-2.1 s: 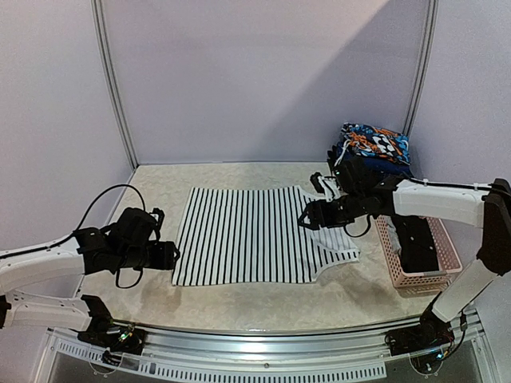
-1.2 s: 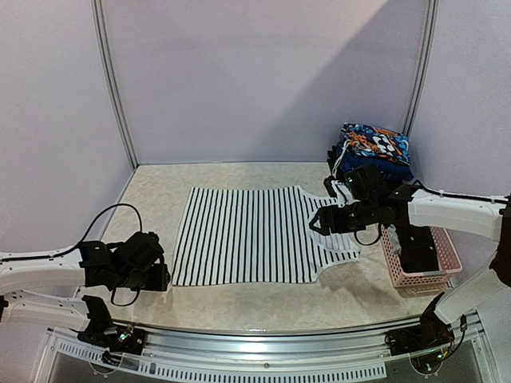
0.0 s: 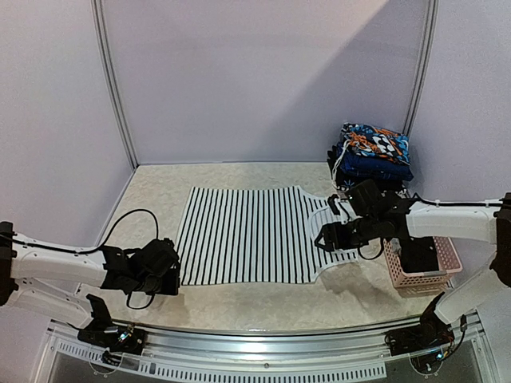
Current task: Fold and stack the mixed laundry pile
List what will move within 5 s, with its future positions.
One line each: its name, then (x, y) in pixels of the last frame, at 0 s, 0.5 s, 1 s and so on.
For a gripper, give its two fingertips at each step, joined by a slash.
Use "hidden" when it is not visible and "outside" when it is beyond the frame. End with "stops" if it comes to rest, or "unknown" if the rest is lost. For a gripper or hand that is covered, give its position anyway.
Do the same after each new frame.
robot's left gripper: (176, 283)/(176, 283) (176, 282)/(176, 282) (175, 281)/(175, 281) (175, 281)/(175, 281) (175, 281)/(175, 281) (176, 277)/(176, 277) (176, 269)/(176, 269) (176, 263)/(176, 263) (175, 257)/(175, 257) (178, 247)/(178, 247) (180, 245)/(180, 245)
robot's right gripper: (315, 243)/(334, 242) (316, 264)/(333, 262) (310, 280)/(326, 279) (306, 281)/(317, 280) (311, 281)/(312, 281) (313, 278)/(314, 278) (313, 269)/(313, 269) (314, 259)/(314, 259) (314, 250)/(314, 250) (313, 240)/(314, 240) (313, 242)/(314, 242)

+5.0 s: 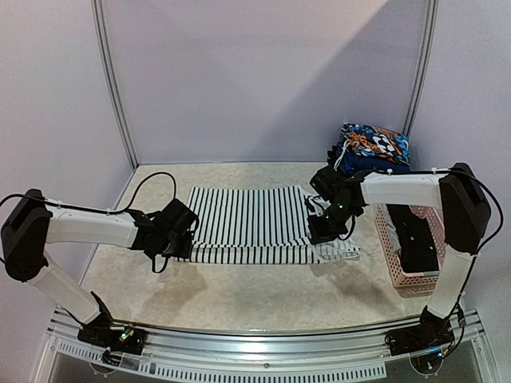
black-and-white striped tank top: (262, 227) (262, 227) (262, 226) (262, 226) (262, 226) (262, 225) (262, 225) (262, 225) (262, 225) (263, 232) (264, 238)
robot's left gripper: (180, 245)/(180, 245) (180, 242)/(180, 242) (180, 241)/(180, 241) (180, 239)/(180, 239) (181, 241)/(181, 241) (172, 232)/(188, 234) (172, 228)/(187, 230) (188, 240)/(199, 242) (194, 245)/(203, 247) (193, 248)/(202, 250) (187, 264)/(197, 266)
robot's right gripper: (313, 242)/(314, 242) (313, 239)/(313, 239) (313, 239)/(313, 239) (312, 237)/(313, 237) (311, 239)/(313, 239) (308, 230)/(319, 229) (307, 225)/(324, 223) (295, 239)/(307, 238) (297, 248)/(306, 247) (298, 251)/(307, 250) (302, 266)/(313, 266)

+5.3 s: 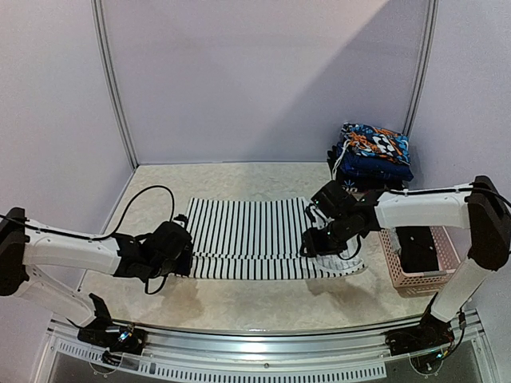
robot's left gripper: (180, 254)/(192, 257) (175, 218)/(189, 220) (179, 203)/(190, 202) (180, 195)/(191, 194) (182, 194)/(194, 193) (185, 196)/(196, 195) (187, 197)/(196, 196) (191, 199)/(194, 199) (194, 199)/(194, 199) stops
robot's right gripper: (301, 253)/(316, 252) (306, 212)/(323, 211) (304, 211)/(325, 209) (304, 208)/(329, 205) (306, 210)/(331, 207) (307, 213)/(332, 210) (308, 214)/(332, 210) (308, 215)/(332, 211) (310, 213)/(334, 210) (309, 196)/(333, 195) (302, 189)/(321, 191)

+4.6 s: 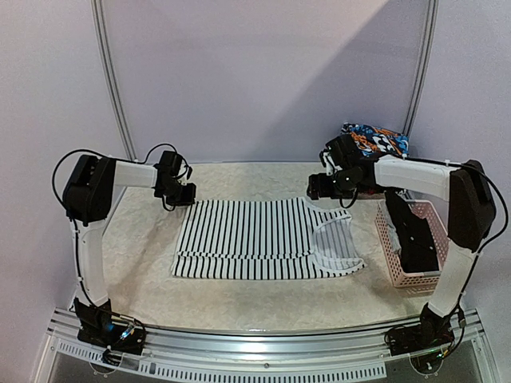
robot's right gripper: (309, 193)/(333, 193) (300, 190)/(318, 192) (299, 195)/(310, 197) (300, 197)/(304, 198) (301, 197)/(301, 197) (302, 197)/(302, 197) (304, 197)/(305, 197) (306, 197)/(306, 197) (307, 198)/(307, 198) (308, 202)/(308, 202) (312, 203)/(312, 203)

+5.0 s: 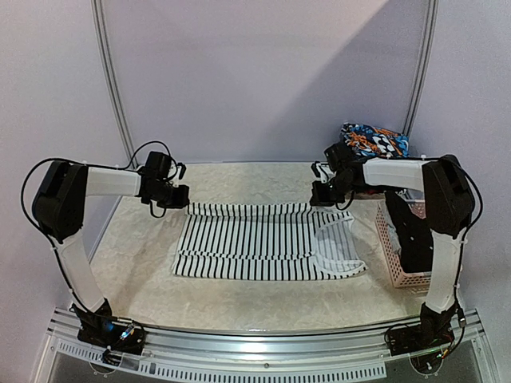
robot's left gripper: (189, 202)/(189, 202) (188, 207)/(188, 207) (187, 213)/(187, 213) (187, 215)/(187, 215) (187, 218)/(187, 218) (185, 226)/(186, 226) (179, 225)/(183, 225) (173, 216)/(181, 216) (200, 215)/(207, 216) (203, 227)/(210, 228) (200, 234)/(207, 236)
robot's right gripper: (312, 203)/(312, 203) (314, 208)/(314, 208) (315, 214)/(315, 214) (315, 219)/(315, 219) (315, 223)/(315, 223) (314, 233)/(317, 233) (315, 237)/(321, 237) (313, 227)/(324, 226) (303, 221)/(308, 221) (305, 234)/(309, 234) (304, 241)/(308, 241)

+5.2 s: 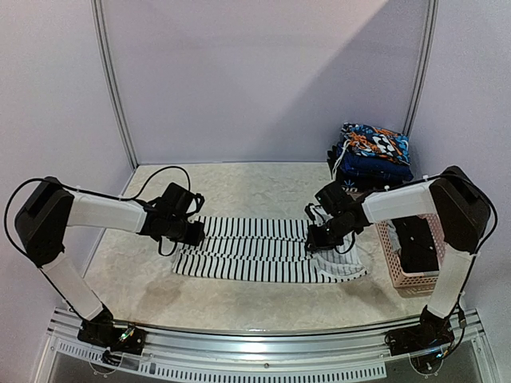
black-and-white striped tank top: (267, 249) (267, 249) (267, 249) (267, 251) (267, 254) (266, 255) (265, 254) (264, 253) (255, 251) (246, 251) (245, 253)
robot's left gripper: (197, 235)/(204, 237) (202, 222)/(208, 224) (207, 227)/(214, 229) (205, 234)/(211, 236) (201, 238)/(207, 240) (200, 235)/(207, 237) (214, 220)/(220, 222) (213, 229)/(219, 231) (203, 236)/(209, 238) (199, 247)/(204, 248) (211, 273)/(217, 274)
robot's right gripper: (306, 248)/(310, 248) (307, 233)/(313, 233) (309, 231)/(315, 231) (307, 237)/(313, 237) (307, 240)/(312, 240) (311, 243)/(321, 242) (317, 254)/(327, 254) (309, 248)/(319, 248) (295, 230)/(303, 230) (275, 218)/(282, 218) (272, 212)/(280, 212)

